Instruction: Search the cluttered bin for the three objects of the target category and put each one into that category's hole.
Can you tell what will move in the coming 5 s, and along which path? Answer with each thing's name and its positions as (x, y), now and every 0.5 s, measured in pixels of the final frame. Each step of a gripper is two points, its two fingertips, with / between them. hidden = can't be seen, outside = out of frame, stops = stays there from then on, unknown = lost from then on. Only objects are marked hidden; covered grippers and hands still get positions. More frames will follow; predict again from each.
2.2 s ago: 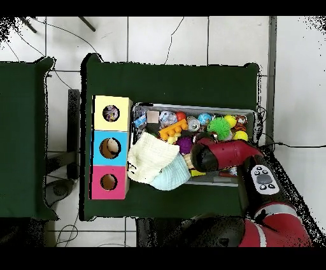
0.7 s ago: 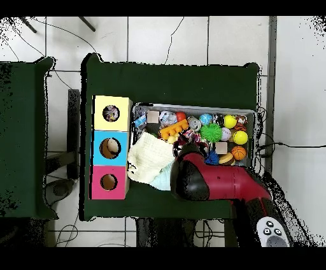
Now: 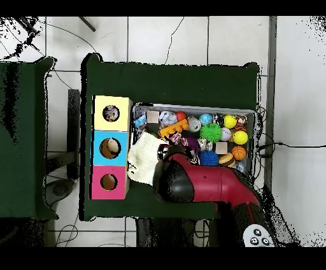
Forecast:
crumpled multicolored paper ball: (176, 139) (164, 139) (145, 140) (131, 141) (122, 139) (115, 125) (107, 112) (108, 111) (110, 113) stops
gripper: (177, 141)/(177, 141) (164, 140)/(165, 140) (146, 141)/(146, 141) (134, 144)/(134, 144) (126, 142)/(127, 142) (119, 128)/(120, 128) (108, 115)/(109, 115) (108, 113)/(109, 113) (110, 117)/(110, 117) (110, 116)/(110, 116) (110, 114)/(110, 114)

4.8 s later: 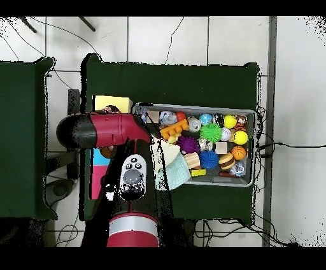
gripper: (110, 115)/(110, 115) (113, 115)/(113, 115) (115, 115)/(116, 115) (112, 110)/(119, 110) (112, 111)/(119, 110) (111, 111)/(119, 111) (109, 113)/(119, 113) (118, 112)/(118, 112) (120, 111)/(121, 111) (116, 113)/(126, 113) (116, 113)/(127, 113)

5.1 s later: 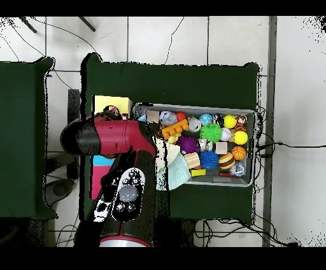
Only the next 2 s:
gripper: (116, 113)/(127, 113) (118, 112)/(129, 113) (115, 110)/(127, 110) (124, 107)/(124, 107) (123, 107)/(123, 107)

